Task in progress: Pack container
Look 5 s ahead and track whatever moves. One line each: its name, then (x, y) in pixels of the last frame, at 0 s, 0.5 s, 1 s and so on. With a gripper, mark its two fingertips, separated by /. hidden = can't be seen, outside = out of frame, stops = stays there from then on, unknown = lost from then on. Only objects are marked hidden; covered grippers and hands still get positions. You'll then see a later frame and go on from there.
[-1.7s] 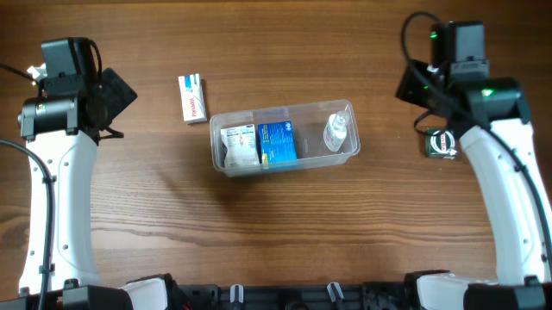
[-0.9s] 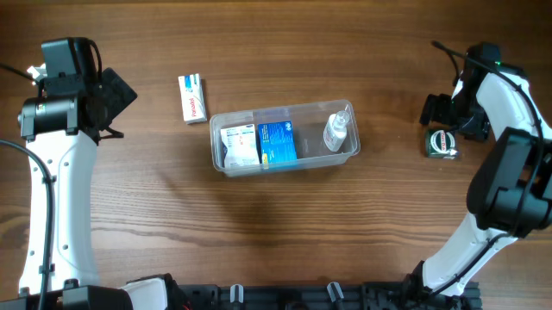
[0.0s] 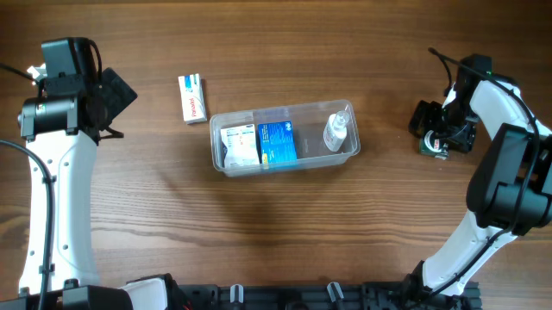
small dark green box with round label: (435, 143) (433, 143) (438, 136) (391, 128) (325, 132) (304, 141) (308, 143) stops
robot's right gripper: (412, 130)/(447, 146) (418, 134)/(444, 145) (421, 133)/(444, 143) (395, 106)/(423, 112) (299, 124)/(327, 121) (287, 134)/(313, 129) (292, 137)/(317, 132) (296, 137)/(321, 132) (295, 138)/(323, 133) (299, 118)/(299, 118) (341, 70)/(341, 70)

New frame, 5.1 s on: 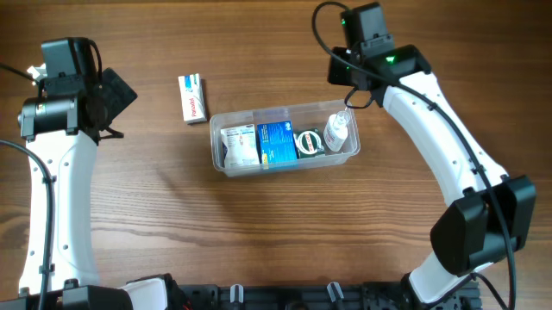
robot's left gripper: (79, 124)/(117, 92) (79, 124)/(117, 92) (79, 124)/(117, 92) (79, 124)/(117, 92) (79, 124)/(117, 92) (79, 125)/(118, 93) (95, 99)/(132, 68) (181, 80)/(221, 70) (172, 103)/(209, 93) (178, 102)/(206, 95) (180, 103)/(206, 100)
robot's right gripper: (346, 66)/(346, 66) (347, 76)/(347, 76) (348, 92)/(348, 92) (351, 105)/(351, 105) (388, 100)/(423, 114) (405, 67)/(442, 82) (406, 62)/(442, 76) stops

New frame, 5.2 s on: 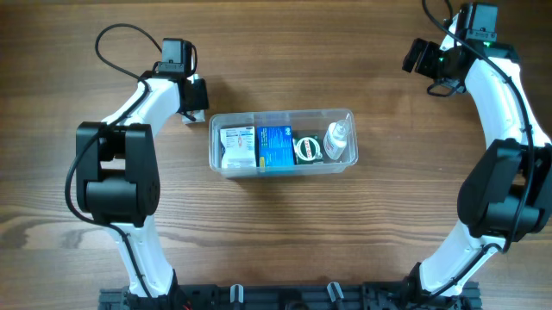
white Panadol box: (191, 98) (178, 78) (227, 124) (253, 139) (259, 136) stops
robot's left gripper: (184, 101)/(203, 99) (168, 75)/(185, 74) (213, 84)/(234, 91) (235, 110)/(251, 123) (252, 127)/(260, 133) (169, 102)/(222, 111) (115, 182)/(177, 198) (118, 229)/(175, 244) (151, 169)/(201, 184) (151, 153)/(198, 162) (161, 159)/(204, 166)

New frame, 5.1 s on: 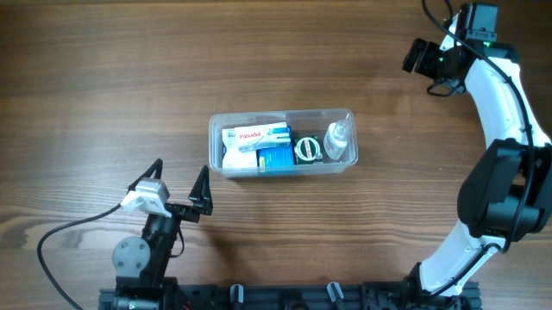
robot's right gripper: (406, 61)/(443, 76) (406, 61)/(443, 76) (402, 47)/(441, 60) (455, 115)/(525, 94) (513, 277)/outside (453, 189)/(515, 180) (402, 152)/(450, 146) (388, 158)/(431, 156) stops

